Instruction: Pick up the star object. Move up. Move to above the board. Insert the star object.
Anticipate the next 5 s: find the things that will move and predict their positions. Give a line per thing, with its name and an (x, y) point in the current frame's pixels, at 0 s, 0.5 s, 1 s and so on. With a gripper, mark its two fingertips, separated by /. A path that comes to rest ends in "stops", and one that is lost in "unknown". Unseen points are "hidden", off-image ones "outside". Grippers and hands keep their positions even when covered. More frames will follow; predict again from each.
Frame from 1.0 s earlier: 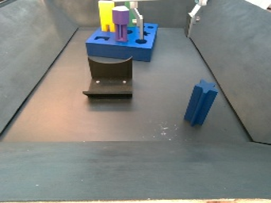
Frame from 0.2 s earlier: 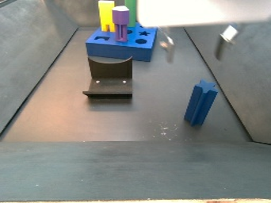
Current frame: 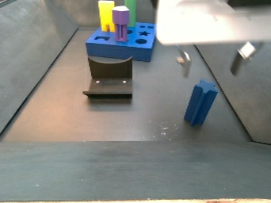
blue star peg: (201, 103) (201, 103) (201, 102) (201, 101) (200, 100) (200, 94) (206, 83) (217, 67) (232, 44) (246, 14) (241, 2)
gripper: (188, 76)/(230, 75) (183, 87)/(224, 88) (182, 97)/(222, 99) (193, 100)/(211, 101) (192, 98)/(209, 99) (189, 94)/(207, 95) (195, 78)/(214, 79) (205, 63)/(226, 63) (217, 38)/(242, 39) (234, 2)/(263, 2) outside

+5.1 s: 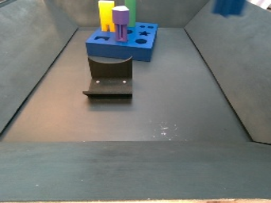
blue star peg: (239, 0) hidden hidden hidden hidden hidden hidden (143, 15) (144, 17) (144, 19) (144, 21)
gripper: outside outside outside outside outside outside outside (138, 8)/(148, 9) (139, 14)/(148, 15) (139, 15)/(148, 16) (139, 17)/(148, 19)

